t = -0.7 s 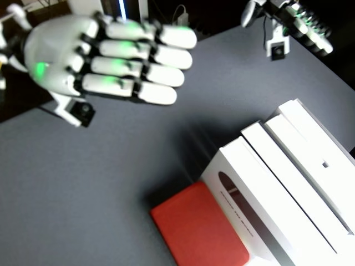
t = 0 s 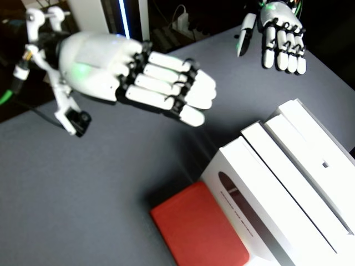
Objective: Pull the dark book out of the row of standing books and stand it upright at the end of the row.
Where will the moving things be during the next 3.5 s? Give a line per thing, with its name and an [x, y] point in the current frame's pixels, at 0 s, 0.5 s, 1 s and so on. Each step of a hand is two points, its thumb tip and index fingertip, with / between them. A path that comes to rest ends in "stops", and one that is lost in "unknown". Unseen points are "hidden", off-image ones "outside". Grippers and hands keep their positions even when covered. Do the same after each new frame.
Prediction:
dark book with white page edges: [284, 191] [284, 191] [281, 187] [263, 167] [246, 148] [229, 136] [214, 135] [204, 135]
left robot hand: [155, 69]/[214, 85] [188, 91]/[255, 116] [210, 104]/[284, 136] [195, 85]/[260, 109] [179, 67]/[236, 82] [165, 53]/[213, 64] [156, 48]/[194, 62] [150, 44]/[182, 60]
right robot hand: [240, 55]/[268, 66] [236, 55]/[261, 68] [234, 55]/[256, 70] [234, 56]/[257, 71] [235, 56]/[259, 72] [236, 56]/[261, 72] [238, 57]/[263, 72] [239, 58]/[264, 73]

